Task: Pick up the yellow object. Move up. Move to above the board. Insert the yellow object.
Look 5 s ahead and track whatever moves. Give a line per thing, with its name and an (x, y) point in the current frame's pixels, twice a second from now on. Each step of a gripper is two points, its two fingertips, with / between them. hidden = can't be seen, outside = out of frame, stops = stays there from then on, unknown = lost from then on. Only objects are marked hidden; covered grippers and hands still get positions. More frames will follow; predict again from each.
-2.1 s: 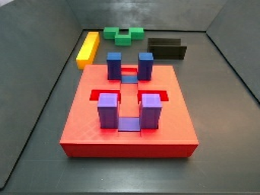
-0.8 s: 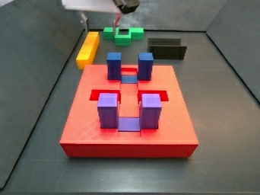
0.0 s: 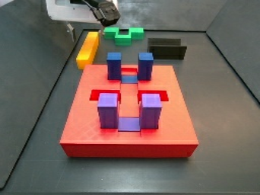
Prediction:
yellow bar: (88, 50) (88, 50) (88, 50) (87, 50) (86, 48) (85, 45) (85, 41) (81, 26) (75, 1) hidden hidden
gripper: (99, 42)/(75, 41) (99, 46)/(75, 44) (99, 51)/(76, 49) (93, 50)/(83, 50) (92, 49)/(82, 48) (93, 50)/(83, 49) (93, 50)/(83, 49) (91, 31)/(80, 30) outside outside outside

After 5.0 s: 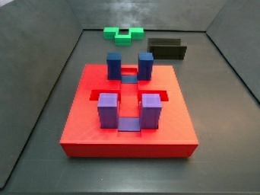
yellow bar: hidden hidden hidden (159, 11) (154, 45) (147, 49) (131, 63) (132, 71) (132, 80) (133, 83) (132, 86)
gripper: outside outside outside (166, 11)/(143, 11) (160, 44)/(138, 43) (158, 45)/(138, 45) (141, 62)/(121, 59) (143, 67)/(124, 65) (142, 74)/(123, 73) (140, 76)/(122, 76) (139, 77)/(121, 77)

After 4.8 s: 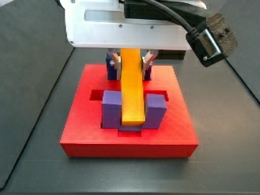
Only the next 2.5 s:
yellow bar: (132, 84) (132, 88) (132, 91) (132, 95) (132, 97) (131, 98)
gripper: (139, 77)/(121, 76) (140, 80)/(121, 80) (140, 84)/(122, 83) (139, 93)/(122, 91) (137, 95)/(120, 93) (137, 96)/(120, 95)

